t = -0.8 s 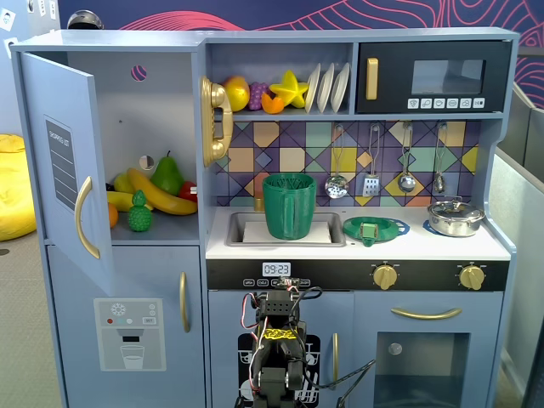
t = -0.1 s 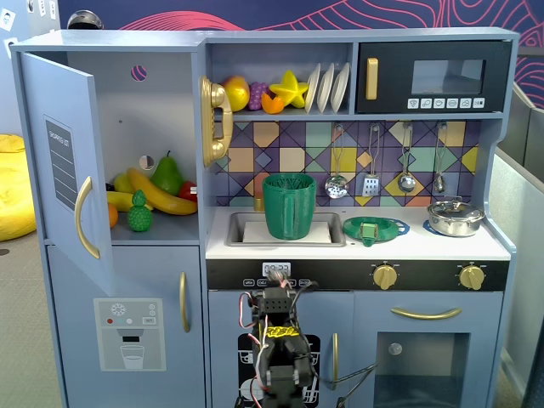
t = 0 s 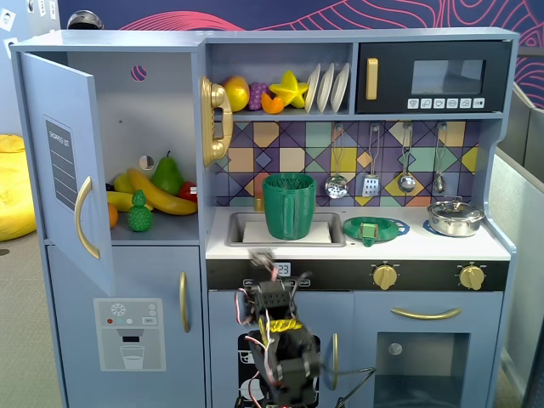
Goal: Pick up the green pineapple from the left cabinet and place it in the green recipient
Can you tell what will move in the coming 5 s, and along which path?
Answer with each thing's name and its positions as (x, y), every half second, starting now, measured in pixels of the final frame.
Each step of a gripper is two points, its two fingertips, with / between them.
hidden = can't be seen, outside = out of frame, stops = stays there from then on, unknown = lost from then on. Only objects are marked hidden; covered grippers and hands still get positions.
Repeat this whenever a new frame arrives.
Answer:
green toy pineapple: (139, 213) (139, 213) (139, 213) (139, 213) (139, 213) (139, 213) (139, 213) (138, 206) (182, 184) hidden hidden
gripper: (255, 311)/(261, 311) (181, 228)/(203, 222) (160, 208)/(182, 200) (151, 197)/(174, 189) (154, 197)/(176, 193) (150, 199)/(172, 195) (143, 198)/(165, 194) (133, 195)/(140, 192) (158, 171)/(165, 167) (269, 151)/(277, 150) (289, 150)/(296, 150)

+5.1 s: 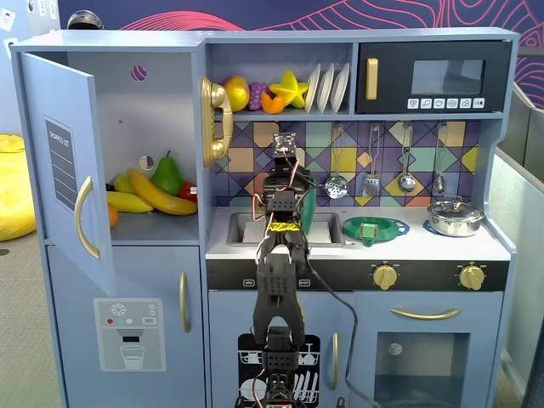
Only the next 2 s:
gripper: (289, 151)/(296, 151) (290, 152)/(309, 152) (284, 177)/(301, 178) (284, 294)/(296, 295) (278, 353)/(289, 354)

